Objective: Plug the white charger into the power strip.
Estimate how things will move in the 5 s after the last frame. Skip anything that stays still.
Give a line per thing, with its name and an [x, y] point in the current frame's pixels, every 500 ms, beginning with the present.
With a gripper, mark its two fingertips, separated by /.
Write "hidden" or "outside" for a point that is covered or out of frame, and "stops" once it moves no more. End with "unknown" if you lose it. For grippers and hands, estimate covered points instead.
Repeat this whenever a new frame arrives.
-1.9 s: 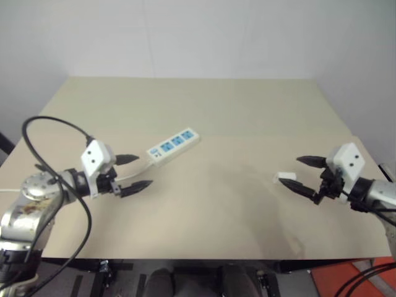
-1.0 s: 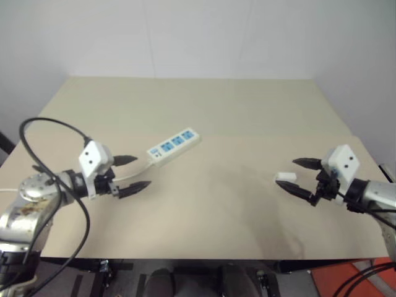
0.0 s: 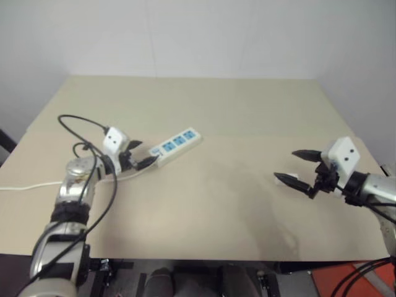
white power strip: [176, 146] [178, 146] [178, 145] [179, 145] [191, 153] [210, 182] [217, 186] [219, 187] [222, 188] stops
left gripper: [143, 142]/[159, 156] [157, 140]/[170, 157] [158, 148]/[170, 163] [157, 150]/[171, 163] [166, 152]/[178, 169] [182, 171]/[189, 194] [189, 176]/[194, 198] [192, 177]/[197, 199] [195, 177]/[199, 199] stops
right gripper: [291, 153]/[273, 173] [294, 153]/[275, 174] [295, 153]/[274, 173] [294, 156]/[274, 176] [293, 158]/[274, 178] [293, 158]/[275, 179] [293, 161]/[275, 182] [298, 154]/[284, 176] [300, 154]/[294, 177] [293, 163]/[293, 186] [286, 170]/[286, 189]

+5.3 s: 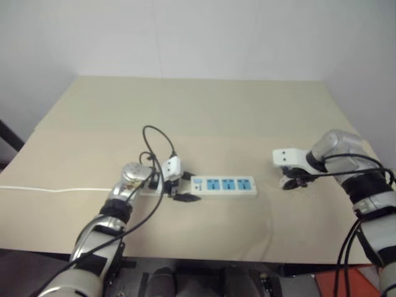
white charger: [291, 182] [274, 170] [237, 154] [210, 158] [204, 167] [204, 173] [204, 172] [206, 169] [206, 170] [206, 171] [203, 173]
left gripper: [197, 176]/[202, 199] [195, 176]/[200, 198] [194, 176]/[199, 198] [193, 176]/[198, 199] [192, 177]/[197, 200] stops
right gripper: [283, 173]/[282, 189] [267, 163]/[265, 175] [231, 147]/[227, 156] [204, 150]/[200, 158] [198, 160]/[195, 167] [198, 167]/[195, 175] [198, 165]/[195, 173] [199, 161]/[196, 168] [200, 162]/[197, 169] [199, 163]/[196, 170] [197, 166]/[194, 173]

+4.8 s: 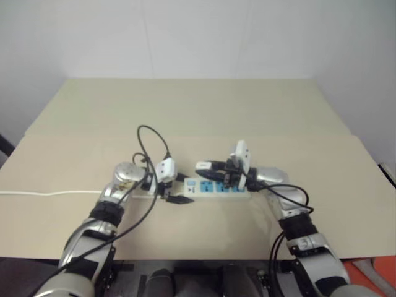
white power strip: [217, 189] [216, 189] [215, 189] [215, 189] [216, 191] [217, 191] [213, 192] stops
white charger: [204, 171] [202, 174] [201, 176] [202, 177] [204, 178] [208, 179] [204, 181] [201, 182] stops
left gripper: [190, 178]/[194, 201] [188, 178]/[193, 201] [188, 178]/[192, 202] [188, 179]/[193, 202] [189, 179]/[193, 203] [189, 179]/[193, 204] [185, 181]/[190, 204] [183, 181]/[188, 205] [182, 182]/[187, 205] [182, 182]/[187, 205] [181, 181]/[183, 205]
right gripper: [198, 165]/[195, 171] [195, 168]/[192, 176] [194, 169]/[191, 177] [196, 170]/[193, 178] [199, 170]/[196, 180] [204, 171]/[199, 182] [200, 172]/[195, 184] [199, 172]/[193, 188] [199, 173]/[194, 192] [199, 173]/[194, 195] [216, 175]/[213, 195]

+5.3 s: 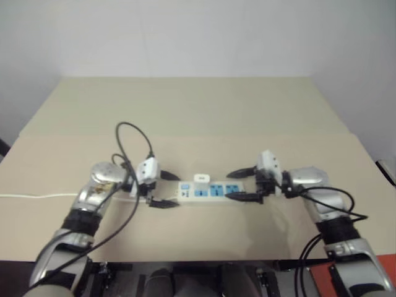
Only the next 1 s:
left gripper: [181, 180]/[180, 205] [150, 169]/[150, 197] [136, 166]/[137, 196]
right gripper: [226, 176]/[225, 196] [260, 170]/[255, 188] [278, 168]/[270, 184]

